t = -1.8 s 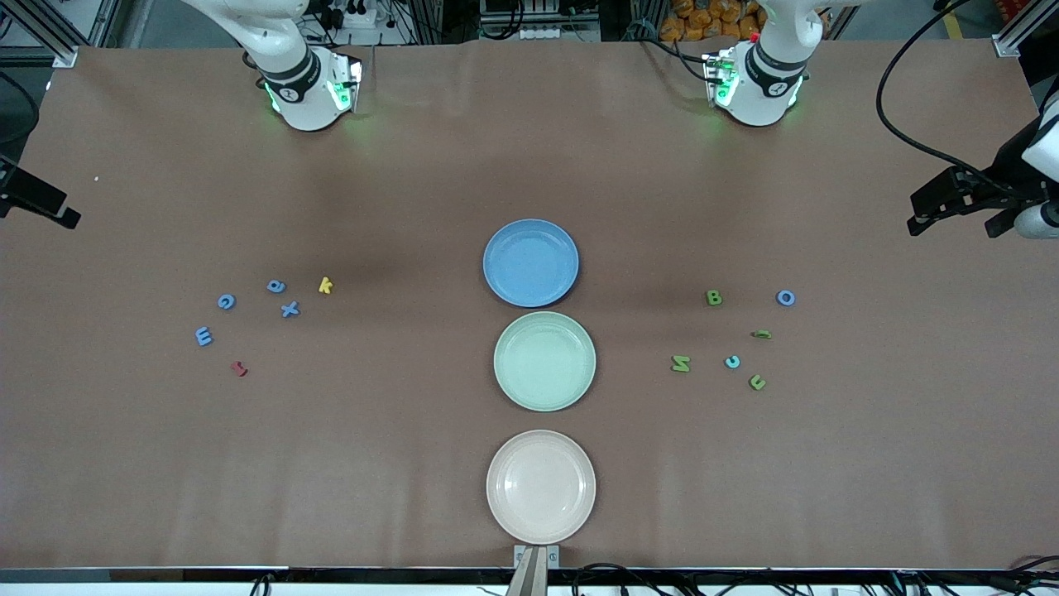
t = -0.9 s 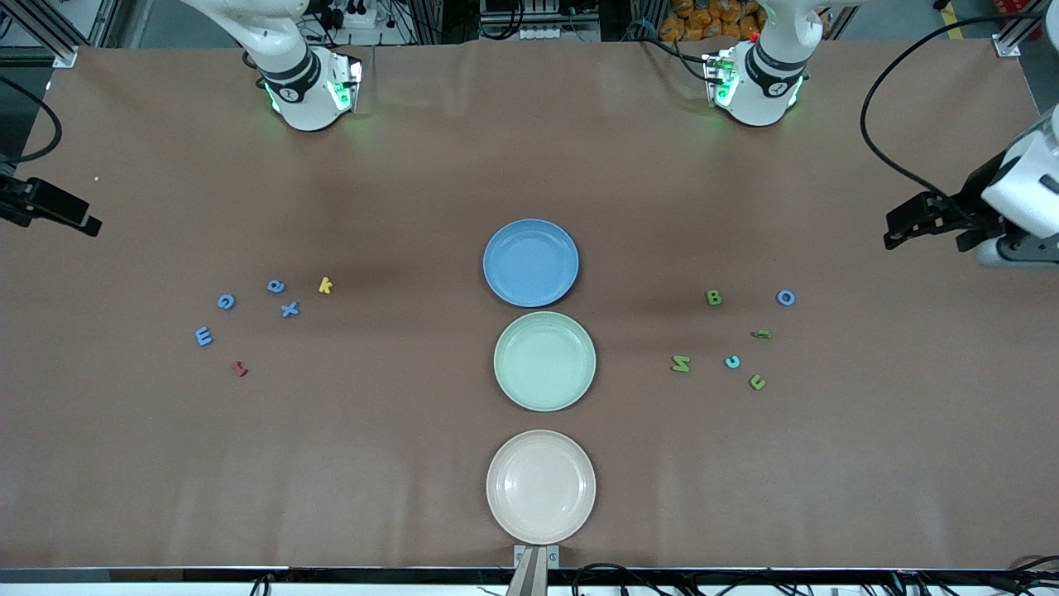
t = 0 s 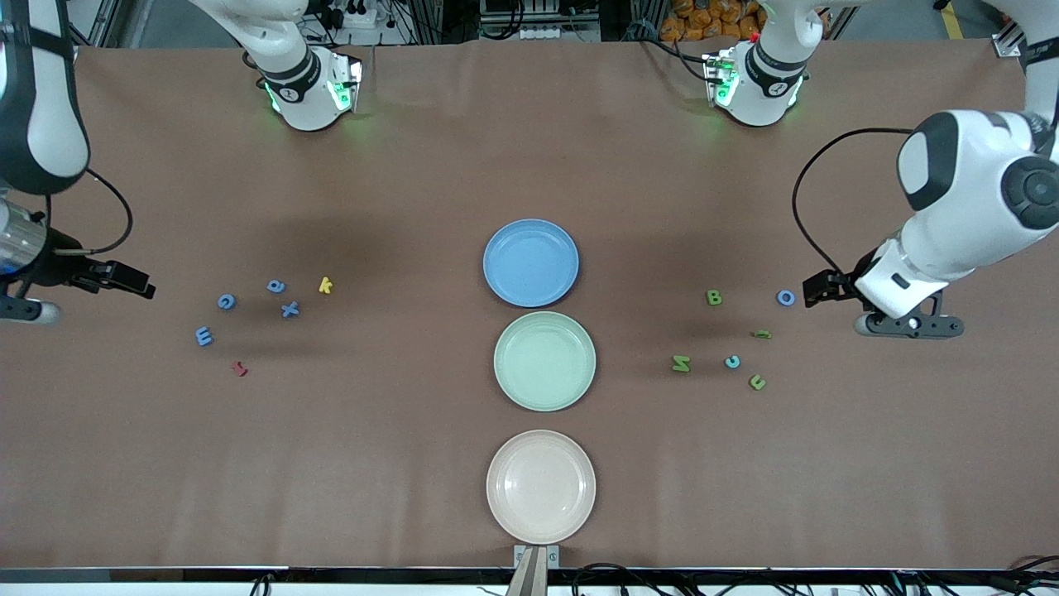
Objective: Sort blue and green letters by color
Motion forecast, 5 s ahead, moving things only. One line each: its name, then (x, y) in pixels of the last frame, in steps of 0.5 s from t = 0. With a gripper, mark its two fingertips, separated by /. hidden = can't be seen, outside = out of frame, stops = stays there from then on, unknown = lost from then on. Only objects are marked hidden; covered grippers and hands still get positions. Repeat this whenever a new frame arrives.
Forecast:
blue letter E: (204, 336) (204, 336) (204, 336) (204, 336) (204, 336) (202, 339) (201, 340) (197, 343) (185, 344) (268, 347) (373, 329)
robot's left gripper: (808, 303)/(861, 305) (780, 321)/(828, 324) (767, 322)/(811, 324) (758, 325)/(798, 327) (754, 328)/(790, 331) (750, 329)/(782, 333) (750, 329)/(778, 332) (753, 330)/(773, 333) stops
robot's right gripper: (101, 287)/(150, 293) (148, 324)/(192, 310) (164, 342)/(203, 320) (169, 347)/(208, 325) (181, 347)/(216, 327) (194, 344)/(208, 336) (193, 344)/(207, 336) (189, 346)/(203, 339) (181, 347)/(197, 341) (246, 351)/(262, 351) (363, 332)/(378, 333)

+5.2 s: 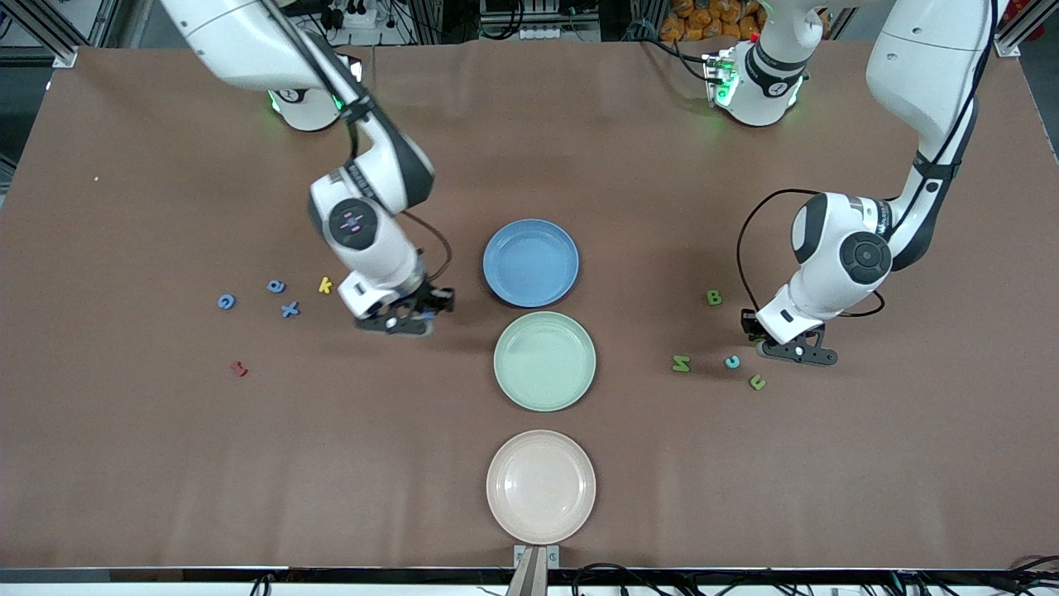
blue letter E: (435, 310) (517, 264) (528, 258) stops
narrow green letter: (756, 339) (749, 341) (683, 330) (620, 332) (589, 348) (564, 361) stops
robot's left gripper: (752, 337)/(764, 339) (745, 338)/(757, 340) (679, 332)/(693, 335) (585, 332)/(598, 335) (549, 350)/(566, 353) (564, 356)/(609, 361) (649, 363)/(699, 365) (714, 366)/(764, 373) (764, 375)/(811, 391) (776, 376)/(814, 403) (771, 374)/(805, 401)
robot's right gripper: (417, 311)/(433, 313) (499, 263)/(514, 264) (503, 252)/(531, 256) (439, 274)/(482, 285) (344, 317)/(387, 330) (263, 327)/(309, 328) (258, 324)/(301, 318) (264, 313)/(305, 307) (268, 311)/(302, 305) (276, 311)/(291, 308) (269, 317)/(284, 315)

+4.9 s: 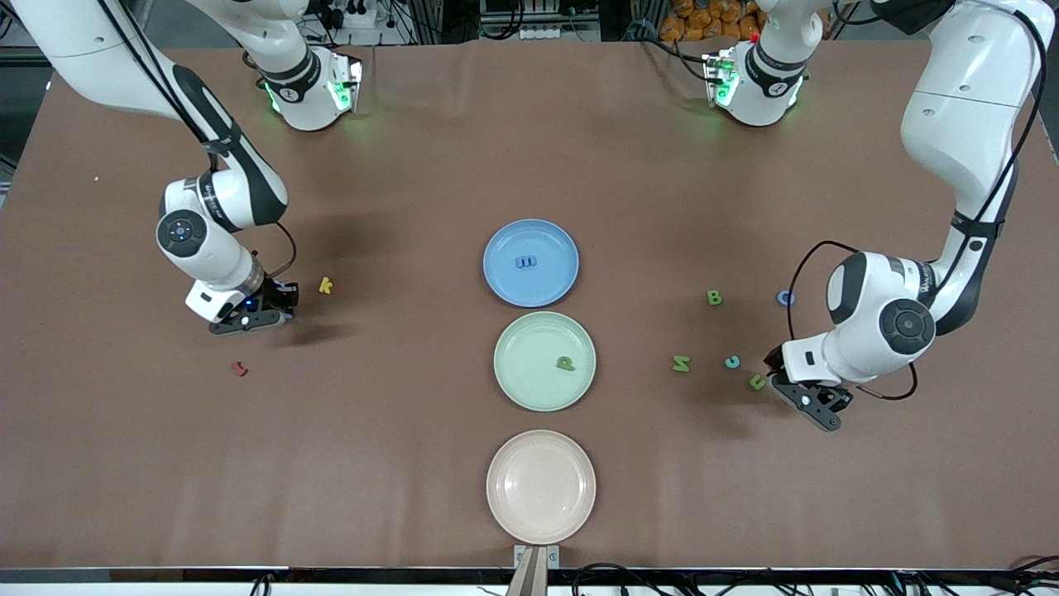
blue letter X: (286, 313) (303, 322) (377, 298) (452, 275) (526, 252) (513, 259) stops
robot's left gripper: (772, 374)/(807, 402) (762, 371)/(793, 393) (756, 367)/(785, 387) (752, 366)/(781, 385) (747, 368)/(773, 386) (752, 377)/(765, 386) (757, 386)/(767, 394) (742, 388)/(754, 396) (679, 369)/(692, 373) (596, 330)/(609, 331) (561, 316)/(573, 317)
robot's right gripper: (273, 313)/(288, 310) (293, 317)/(309, 317) (373, 304)/(389, 304) (459, 273)/(475, 273) (509, 249)/(529, 251) (475, 249)/(516, 259) (403, 278)/(443, 294) (297, 300)/(337, 318) (243, 298)/(281, 317) (240, 287)/(275, 302) (256, 276)/(290, 290)

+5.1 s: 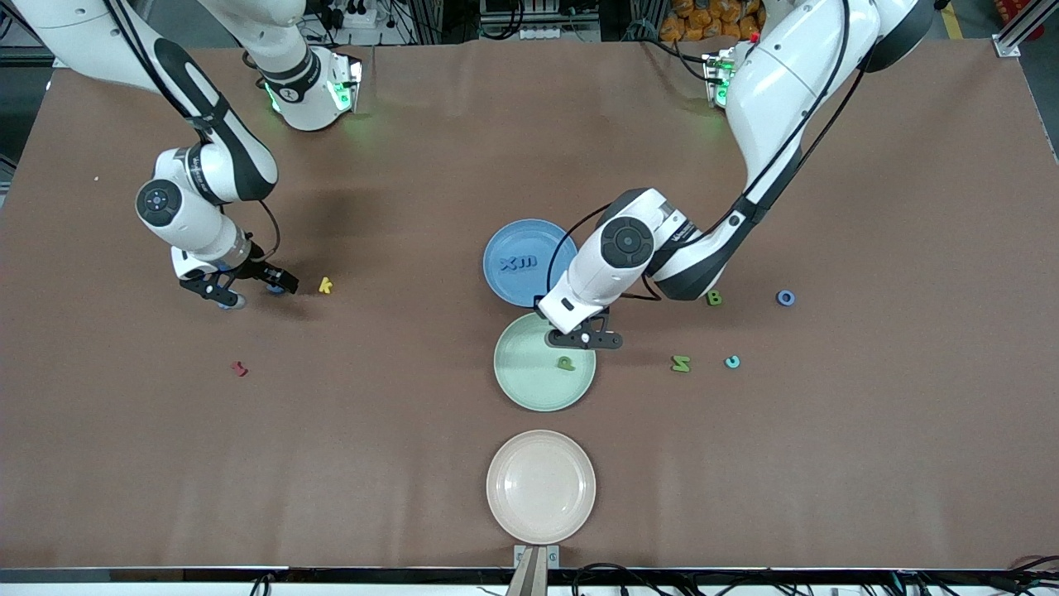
small blocky blue letter: (276, 286) (276, 287) (275, 291) (322, 298) (411, 283) (482, 272) (528, 271) (528, 280) stops
robot's left gripper: (552, 320)/(564, 320) (548, 334)/(560, 335) (547, 343)/(576, 347) (583, 340)/(629, 342) (666, 345)/(714, 352) (685, 345)/(730, 354) (667, 346)/(707, 356) (665, 348)/(703, 358) (666, 350)/(702, 360) (662, 353)/(694, 362) (671, 359)/(690, 364)
robot's right gripper: (258, 276)/(292, 289) (267, 283)/(282, 288) (264, 286)/(278, 291) (316, 296)/(331, 301) (400, 279)/(416, 283) (483, 269)/(500, 270) (496, 261)/(533, 267) (415, 287)/(454, 306) (323, 313)/(360, 340) (245, 321)/(276, 351) (198, 299)/(228, 325)

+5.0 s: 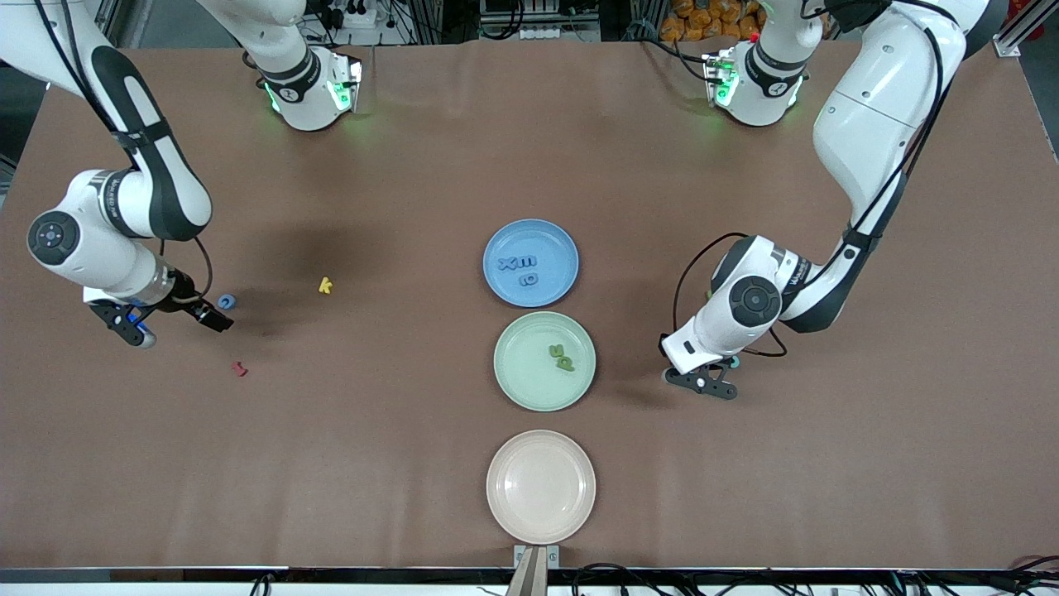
blue letter G: (227, 301) (227, 301) (227, 301) (227, 301) (227, 301) (227, 301) (226, 303) (225, 306) (253, 315) (345, 312) (437, 287)
robot's left gripper: (672, 360)/(689, 364) (666, 360)/(681, 365) (644, 364)/(659, 369) (583, 353)/(600, 357) (556, 346)/(573, 350) (566, 358)/(609, 365) (644, 351)/(693, 353) (688, 333)/(735, 336) (698, 318)/(741, 320) (700, 309)/(743, 310) (699, 299)/(737, 297)
robot's right gripper: (198, 298)/(228, 324) (211, 292)/(240, 315) (201, 290)/(230, 312) (205, 293)/(232, 313) (217, 302)/(230, 311) (217, 302)/(230, 311) (217, 303)/(230, 312) (214, 305)/(227, 315) (243, 315)/(257, 324) (330, 316)/(345, 324) (419, 289)/(435, 296)

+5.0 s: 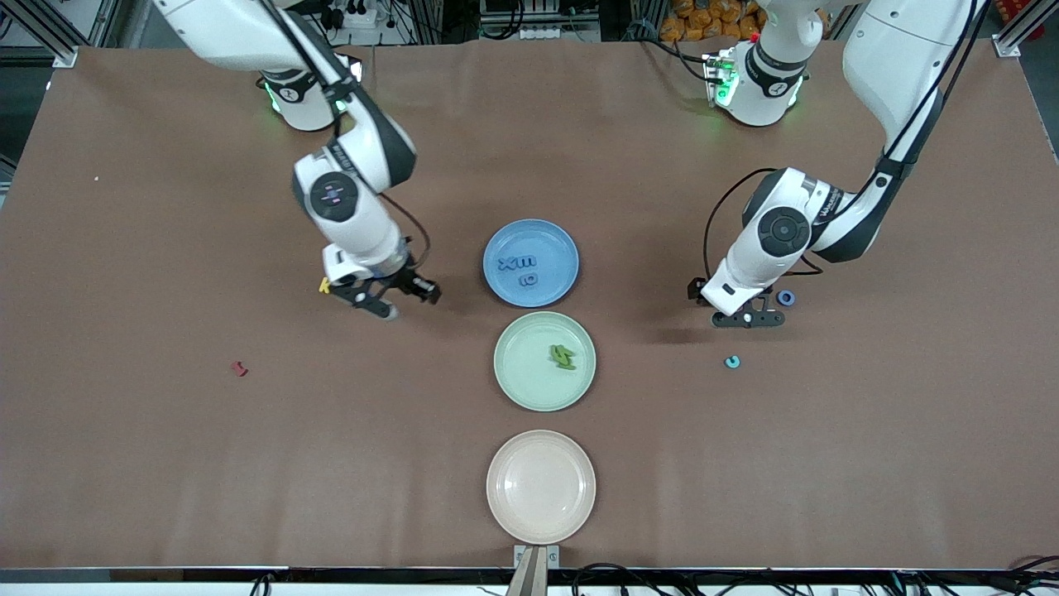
blue letter G: (429, 290) (510, 263) (543, 253) (554, 250) stops
green letter B: hidden hidden hidden (713, 298) hidden hidden (693, 313) (659, 329) hidden hidden hidden
robot's left gripper: (699, 299)/(738, 298) (698, 295)/(733, 292) (702, 292)/(734, 290) (705, 294)/(735, 292) (705, 294)/(731, 293) (710, 295)/(721, 294) (691, 309)/(703, 309) (641, 326)/(653, 328) (559, 327)/(571, 328) (559, 350)/(571, 351) (562, 352)/(574, 353)
robot's right gripper: (410, 292)/(426, 299) (491, 268)/(507, 275) (520, 252)/(537, 259) (508, 247)/(544, 265) (453, 274)/(489, 296) (347, 306)/(386, 327) (238, 331)/(281, 348) (165, 328)/(213, 344) (71, 263)/(133, 281) (22, 208)/(88, 228) (34, 207)/(99, 227)

